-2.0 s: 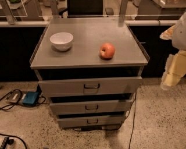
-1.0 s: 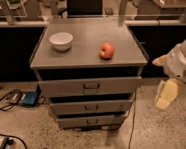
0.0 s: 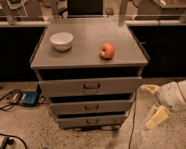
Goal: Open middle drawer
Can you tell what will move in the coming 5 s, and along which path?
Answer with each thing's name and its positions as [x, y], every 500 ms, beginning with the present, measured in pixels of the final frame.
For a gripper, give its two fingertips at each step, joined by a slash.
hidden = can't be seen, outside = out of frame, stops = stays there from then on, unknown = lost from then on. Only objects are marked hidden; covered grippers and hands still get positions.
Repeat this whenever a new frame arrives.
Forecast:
robot gripper: [141, 87]/[146, 129] [137, 92]/[141, 132] [128, 107]/[127, 141] [128, 107]/[124, 140] [127, 108]/[120, 139] [127, 103]/[118, 135] [126, 103]/[117, 135] [119, 103]/[110, 133] [114, 103]/[106, 132] [114, 100]/[106, 128] [115, 96]/[108, 123]

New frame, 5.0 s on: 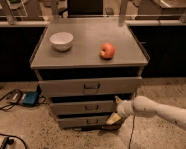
robot gripper: [115, 96]/[108, 123] [114, 96]/[106, 123] [113, 96]/[105, 123] [112, 96]/[104, 121] [111, 96]/[104, 120] [110, 97]/[103, 117] [109, 98]/[104, 109] [108, 100]/[105, 108] [107, 101]/[105, 108] [107, 103]/[105, 109] [107, 102]/[105, 111]

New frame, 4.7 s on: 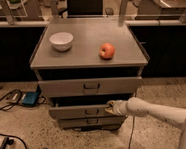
robot gripper: [107, 103]/[105, 109] [107, 102]/[104, 112] [108, 101]/[104, 115] [111, 97]/[105, 123] [112, 101]/[107, 130] [113, 103]/[108, 124] [114, 104]/[109, 118] [113, 104]/[108, 118] [113, 104]/[108, 118] [113, 105]/[109, 118] [113, 104]/[109, 126]

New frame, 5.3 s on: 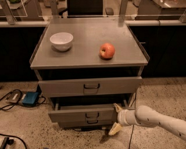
grey drawer with black handle: [91, 110] [91, 110] [91, 110] [91, 110] [91, 110] [91, 110] [91, 110] [91, 113] [91, 118] stops
robot gripper: [114, 104]/[110, 134] [112, 99]/[108, 129] [111, 98]/[107, 127] [109, 98]/[106, 126] [108, 97]/[105, 125] [108, 99]/[105, 124] [105, 103]/[103, 118] [108, 110]/[107, 119] [112, 120]/[112, 126] [112, 119]/[112, 125] [112, 117]/[112, 126]

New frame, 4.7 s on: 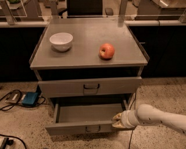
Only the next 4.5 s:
robot gripper: [112, 119]/[112, 125] [112, 115]/[112, 127] [113, 113]/[113, 133] [114, 113]/[115, 141] [114, 115]/[114, 141] [113, 119]/[113, 137] [112, 123]/[111, 133] stops

